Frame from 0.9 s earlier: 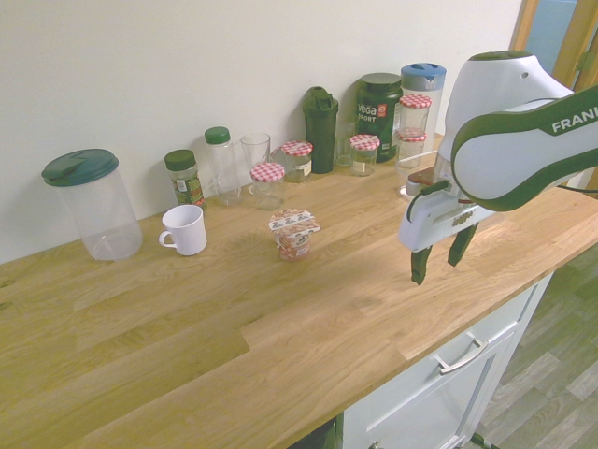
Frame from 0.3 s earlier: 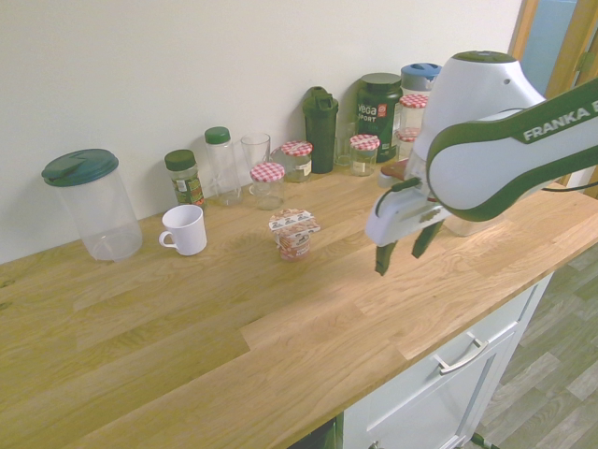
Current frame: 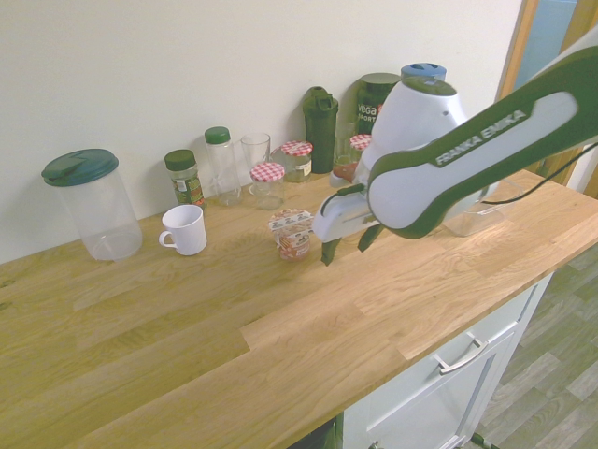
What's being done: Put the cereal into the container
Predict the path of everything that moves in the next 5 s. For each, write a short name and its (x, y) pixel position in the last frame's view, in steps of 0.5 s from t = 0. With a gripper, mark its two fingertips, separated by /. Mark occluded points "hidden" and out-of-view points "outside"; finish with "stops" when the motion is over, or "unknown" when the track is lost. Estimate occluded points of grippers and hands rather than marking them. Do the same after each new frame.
small cereal cup: (293, 235) (293, 233) (293, 231) (288, 230) (286, 229) (291, 218) (305, 185) (382, 155) (437, 159) (450, 168) (449, 179)
robot gripper: (326, 264)/(362, 251) (284, 249)/(318, 233) (278, 246)/(313, 228) (273, 244)/(307, 227) (273, 244)/(304, 228) (280, 230)/(307, 218) (294, 198)/(322, 186) (369, 167)/(402, 155) (424, 168)/(454, 161) (437, 177)/(466, 172) (436, 188)/(465, 183)

